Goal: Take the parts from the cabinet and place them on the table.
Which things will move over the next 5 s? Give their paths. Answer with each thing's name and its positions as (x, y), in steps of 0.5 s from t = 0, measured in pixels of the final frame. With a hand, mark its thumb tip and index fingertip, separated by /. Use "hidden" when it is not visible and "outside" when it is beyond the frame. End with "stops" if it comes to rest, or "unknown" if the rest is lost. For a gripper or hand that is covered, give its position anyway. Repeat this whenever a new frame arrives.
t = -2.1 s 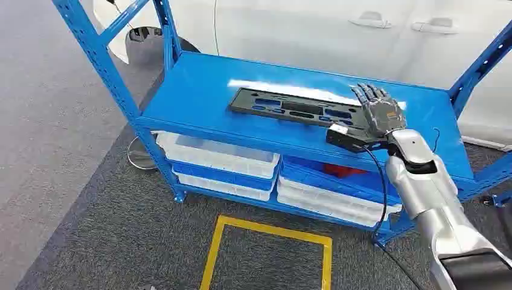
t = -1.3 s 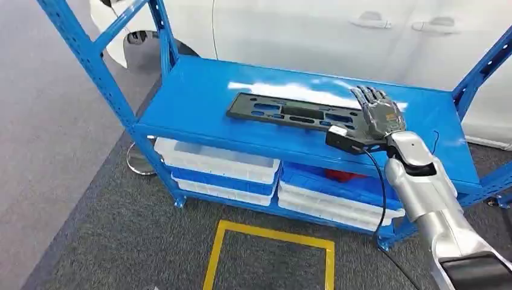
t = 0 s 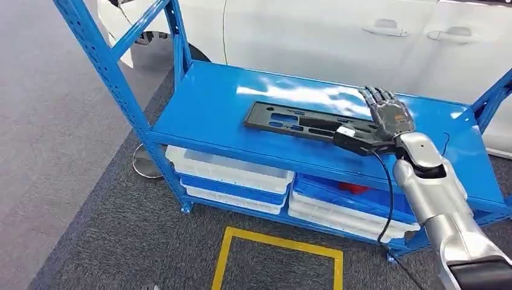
right robot hand: (347, 131)/(361, 91) (346, 130)/(361, 90) (346, 132)/(360, 92) (350, 142)/(364, 102) (343, 149)/(355, 110) (330, 150)/(339, 111) (318, 148)/(326, 111) (319, 149)/(329, 114) (340, 154)/(354, 122) (349, 162)/(364, 131) (348, 161)/(363, 130)

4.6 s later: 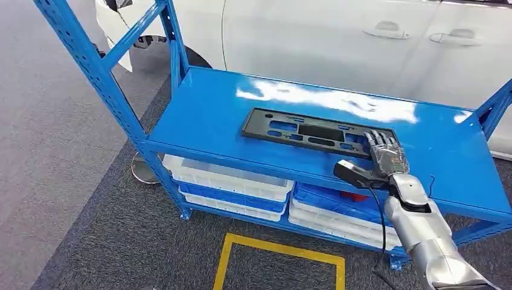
right robot hand: (351, 164)/(366, 133) (348, 160)/(362, 129) (344, 156)/(357, 125) (342, 153)/(354, 122) (342, 153)/(354, 123) (341, 151)/(350, 120) (340, 151)/(350, 123) (341, 151)/(349, 129) (341, 151)/(349, 136) (342, 151)/(348, 140) (342, 151)/(349, 140)

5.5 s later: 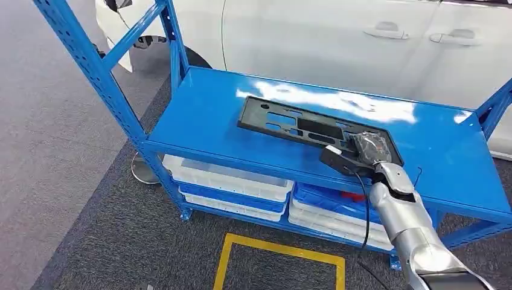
black license plate holder: (319, 131) (295, 84) (271, 38) (253, 11) (244, 15) (236, 21) (234, 24) (233, 28) (237, 30) (241, 30) (240, 33)
right robot hand: (342, 149)/(349, 137) (310, 124)/(317, 112) (278, 100)/(285, 88) (253, 85)/(263, 73) (238, 86)/(254, 72) (228, 92)/(245, 76) (224, 97)/(242, 79) (221, 101)/(241, 82) (222, 103)/(242, 84) stops

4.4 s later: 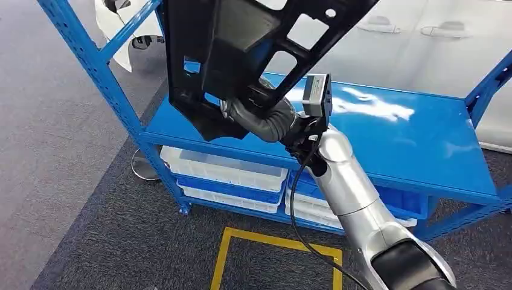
black license plate holder: (241, 30) (240, 33) (239, 35) (237, 36) (235, 37) (230, 37) (227, 39) (227, 42) (227, 41) stops
right robot hand: (224, 104)/(244, 85) (222, 106)/(243, 86) (221, 107)/(242, 88) stops

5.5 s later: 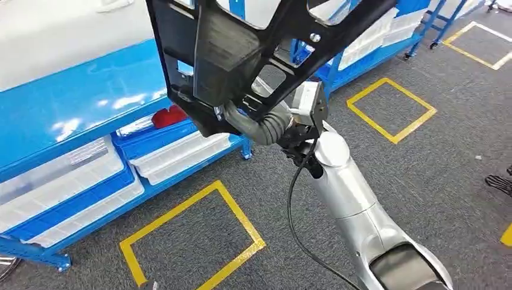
black license plate holder: (230, 43) (238, 45) (242, 46) (244, 46) (246, 45) (257, 46) (259, 45) (268, 48) (270, 48) (276, 50) (280, 47)
right robot hand: (218, 110)/(239, 91) (224, 111)/(245, 91) (226, 111)/(247, 92) (227, 109)/(249, 91) (229, 107)/(250, 90) (235, 107)/(257, 90) (235, 107)/(258, 91) (240, 110)/(264, 93) (240, 111)/(265, 94) (246, 111)/(270, 95) (247, 108)/(272, 93)

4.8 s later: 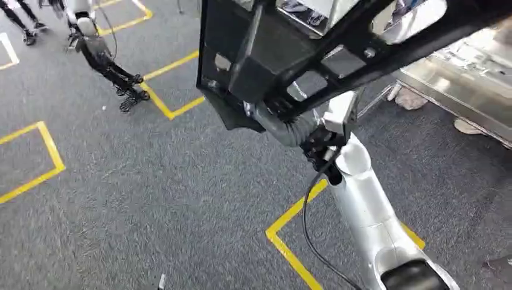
black license plate holder: (281, 46) (280, 49) (284, 50) (278, 48) (284, 49) (270, 44) (261, 38) (265, 38) (251, 40) (248, 39) (247, 38)
right robot hand: (247, 107)/(272, 92) (246, 110)/(271, 94) (250, 110)/(274, 95) (244, 109)/(269, 93) (250, 108)/(274, 93) (243, 105)/(266, 88) (246, 103)/(265, 84) (250, 103)/(270, 83) (241, 103)/(258, 84) stops

